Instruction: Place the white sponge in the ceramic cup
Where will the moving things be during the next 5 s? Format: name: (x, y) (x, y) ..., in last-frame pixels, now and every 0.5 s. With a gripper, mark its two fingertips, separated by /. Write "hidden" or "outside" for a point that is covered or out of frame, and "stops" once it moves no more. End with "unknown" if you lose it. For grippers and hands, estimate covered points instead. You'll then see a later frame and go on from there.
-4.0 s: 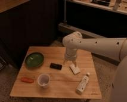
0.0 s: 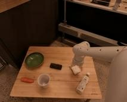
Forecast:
robot's right gripper: (70, 67)/(81, 69) (71, 68)/(81, 70) (72, 68)/(82, 71) (70, 68)/(81, 69) (69, 68)/(79, 67) (69, 67)/(79, 64) (68, 65)/(77, 63) (69, 66)/(77, 64) (68, 67)/(77, 64) (69, 65)/(77, 63) (69, 65)/(78, 63)

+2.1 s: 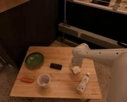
robot's right gripper: (69, 68)/(79, 66) (69, 66)/(79, 64) (68, 65)/(77, 63) (68, 67)/(77, 64) (68, 67)/(77, 64) (69, 65)/(78, 62) (69, 66)/(78, 63) (69, 66)/(78, 64) (70, 67)/(78, 64) stops

